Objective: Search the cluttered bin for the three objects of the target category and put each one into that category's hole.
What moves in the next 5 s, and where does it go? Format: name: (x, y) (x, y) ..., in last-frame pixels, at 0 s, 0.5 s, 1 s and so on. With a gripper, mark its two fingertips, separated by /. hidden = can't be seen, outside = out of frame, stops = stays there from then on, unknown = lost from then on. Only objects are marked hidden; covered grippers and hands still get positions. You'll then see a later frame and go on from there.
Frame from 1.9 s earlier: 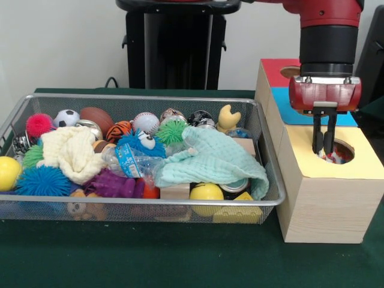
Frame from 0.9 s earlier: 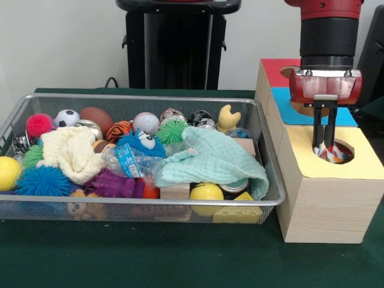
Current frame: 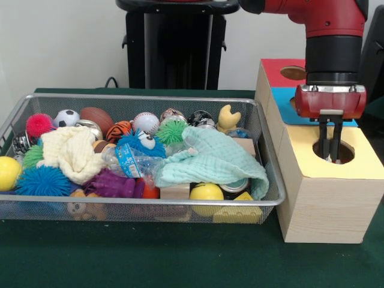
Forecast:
gripper: (325, 158)/(325, 158) (326, 161)/(326, 161) (340, 164)/(319, 164) (340, 164)/(319, 164) (340, 164)/(319, 164) (340, 164)/(319, 164) (324, 165)/(324, 165) (324, 165)/(324, 165) (319, 155)/(319, 155) (303, 131)/(303, 131) (268, 112)/(268, 112)

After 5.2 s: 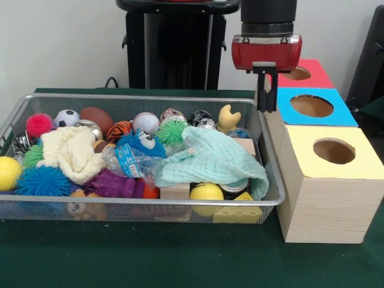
gripper: (263, 111)/(263, 111) (254, 111)/(254, 111) (250, 108)/(250, 108) (204, 106)/(204, 106) (158, 103)/(158, 103) (142, 109)/(142, 109) (108, 132)/(108, 132) (60, 153)/(60, 153) (54, 168)/(54, 168) (54, 173)/(54, 173) (49, 168)/(49, 168)

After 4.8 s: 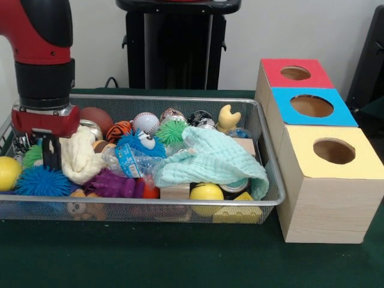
cream cloth: (74, 152) (79, 150) (97, 144) (119, 139) (132, 136) (135, 134) (135, 134) (126, 134) (117, 134) (113, 134) (113, 134)
mint green cloth: (213, 161) (213, 161) (214, 161) (220, 160) stops
crushed plastic bottle with blue label: (132, 162) (132, 162) (134, 166) (137, 168) (138, 168) (139, 166) stops
blue spiky ball with eyes: (141, 149) (141, 149) (148, 146) (168, 142) (177, 140) (179, 139) (179, 138) (172, 142) (166, 146) stops
crushed black can: (234, 187) (234, 187) (234, 187) (242, 182) (246, 181) stops
small green spiky ball: (174, 134) (174, 134) (174, 134) (181, 132) (185, 132) (186, 132) (186, 132) (183, 132) stops
gripper: (50, 171)/(50, 171) (61, 166)/(61, 166) (104, 171)/(104, 171) (136, 164)/(136, 164) (145, 157)/(145, 157) (151, 151)/(151, 151) (143, 147)/(143, 147) (126, 139)/(126, 139) (103, 147)/(103, 147) (110, 140)/(110, 140) (143, 103)/(143, 103)

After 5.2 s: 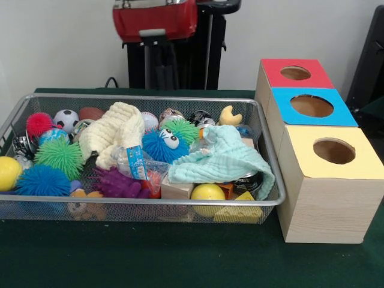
blue spiky ball with eyes: (165, 146) (165, 146) (165, 146) (165, 146) (165, 146) (164, 148) (162, 150) (160, 151) stops
small green spiky ball: (181, 133) (181, 133) (181, 133) (181, 133) (181, 133) (179, 134) (177, 135) (176, 136) (174, 136) stops
gripper: (154, 96)/(154, 96) (210, 85)/(210, 85) (237, 103)/(237, 103) (236, 126)/(236, 126) (220, 149)/(220, 149) (222, 169)/(222, 169) (220, 173)/(220, 173) (217, 176)/(217, 176) stops

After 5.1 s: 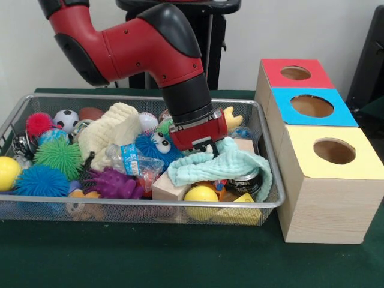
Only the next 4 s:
cream cloth: (110, 133) (108, 133) (108, 133) (108, 133) (105, 134) (100, 136) (88, 136) (81, 136) (80, 136)
mint green cloth: (221, 165) (218, 164) (218, 164) (218, 164) (210, 164) (195, 163) (175, 159) (162, 157) (160, 157)
crushed plastic bottle with blue label: (134, 162) (133, 161) (133, 161) (132, 161) (128, 161) (118, 160) (93, 160) (78, 159) (76, 159)
blue spiky ball with eyes: (157, 151) (153, 151) (152, 151) (151, 151) (143, 150) (131, 150) hidden hidden hidden
purple spiky toy: (116, 185) (115, 185) (115, 185) (114, 185) (113, 186) (109, 186) (100, 186) (95, 184) (95, 184)
wooden cube: (170, 189) (169, 190) (169, 190) (169, 190) (166, 190) (161, 192) (153, 188) stops
crushed black can: (244, 182) (244, 182) (244, 182) (244, 182) (240, 183) (232, 185) (222, 180) stops
small green spiky ball: (172, 134) (168, 135) (167, 135) (166, 135) (171, 135) (179, 135) stops
gripper: (216, 175)/(216, 175) (212, 174)/(212, 174) (213, 174)/(213, 174) (213, 174)/(213, 174) (203, 172)/(203, 172) (176, 172)/(176, 172) (142, 171)/(142, 171) (127, 169)/(127, 169) (123, 170)/(123, 170)

